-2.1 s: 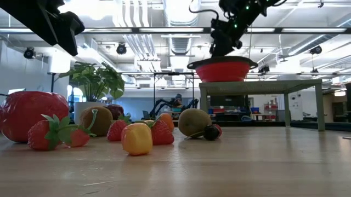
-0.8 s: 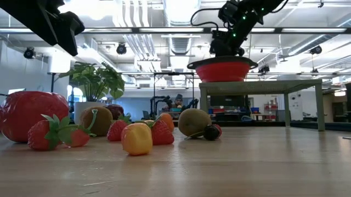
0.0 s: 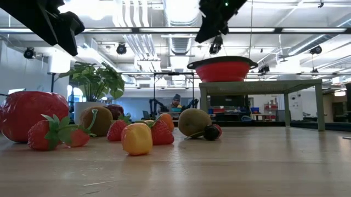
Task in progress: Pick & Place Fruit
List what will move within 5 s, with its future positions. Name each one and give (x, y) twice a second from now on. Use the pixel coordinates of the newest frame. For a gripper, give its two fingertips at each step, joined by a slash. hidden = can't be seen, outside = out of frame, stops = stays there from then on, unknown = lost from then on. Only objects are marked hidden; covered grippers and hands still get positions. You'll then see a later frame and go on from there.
dark cherry with stem: (211, 133) (211, 133) (211, 133) (211, 133) (211, 133) (211, 133) (212, 133) (213, 134) (213, 134) (213, 133) (214, 120)
robot's right gripper: (197, 41)/(200, 43) (191, 26)/(191, 27) (203, 11)/(203, 12) (218, 36)/(218, 36) (223, 59)/(221, 63) (220, 84)/(216, 88) (213, 114)/(210, 114) (211, 132)/(209, 129) (212, 137)/(210, 134) (212, 139)/(211, 137) (215, 130)/(212, 129)

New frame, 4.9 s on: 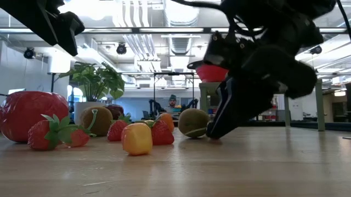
dark cherry with stem: (213, 130) (216, 77) (213, 27) (217, 42) hidden hidden hidden hidden hidden hidden hidden
robot's right gripper: (212, 135)/(210, 134) (217, 81)/(215, 80) (213, 32)/(213, 32) (217, 43)/(218, 44) (214, 64)/(216, 65) (217, 72)/(218, 73) (216, 72)/(220, 73) (208, 55)/(211, 57) (201, 40)/(201, 43) (210, 33)/(210, 35) (222, 51)/(222, 51)

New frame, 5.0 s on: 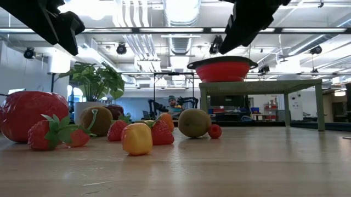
red raspberry: (214, 131) (214, 131) (214, 131) (214, 131) (214, 132) (213, 132) (227, 129) (214, 68) (213, 42) (214, 41) (216, 50)
greenish-brown kiwi: (195, 123) (195, 123) (195, 123) (195, 123) (193, 123) (191, 124) (195, 124) (197, 124) (206, 124) stops
robot's right gripper: (222, 51)/(222, 51) (226, 73)/(225, 75) (224, 86)/(222, 92) (215, 120)/(215, 120) (207, 141)/(209, 137) (209, 142)/(210, 140) (219, 134)/(219, 132) (209, 70)/(209, 72) (203, 34)/(204, 37) (210, 38)/(212, 40) (213, 53)/(215, 55)

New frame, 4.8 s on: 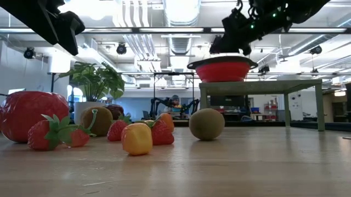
robot's right gripper: (212, 50)/(215, 52) (214, 52)/(216, 54) (215, 53)/(218, 54) (219, 60)/(223, 61) (216, 56)/(222, 58) (204, 27)/(205, 32) outside/(201, 0) (203, 46)/(192, 47) (220, 82)/(196, 81) (226, 98)/(200, 95) (223, 112)/(197, 106)

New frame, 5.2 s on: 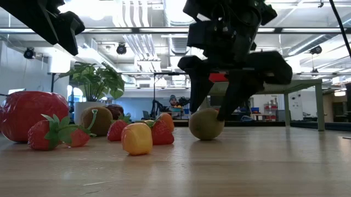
greenish-brown kiwi: (207, 124) (201, 125) (200, 125) (200, 99) (195, 63) (201, 34) hidden hidden hidden hidden hidden
robot's right gripper: (219, 118)/(194, 111) (214, 135)/(193, 127) (208, 126)/(189, 119) (207, 100)/(189, 96) (199, 66)/(188, 60) (202, 37)/(197, 31) (209, 37)/(210, 39) (224, 59)/(227, 59) (229, 67)/(232, 68) (227, 62)/(232, 63) (231, 31)/(233, 35)

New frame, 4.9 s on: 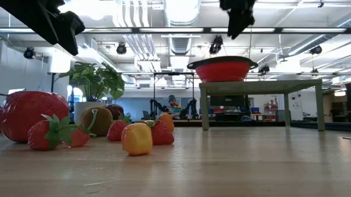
robot's left gripper: (75, 52)/(56, 41) (75, 52)/(56, 41) (75, 52)/(56, 41) (75, 52)/(56, 41) (75, 52)/(56, 41) (76, 52)/(56, 42) (90, 45)/(67, 43) (99, 32)/(90, 12) (113, 29)/(113, 13) (142, 7)/outside (158, 8)/outside
robot's right gripper: (229, 38)/(233, 41) (252, 19)/(252, 20) (277, 32)/(277, 32) (286, 35)/(286, 35) stops

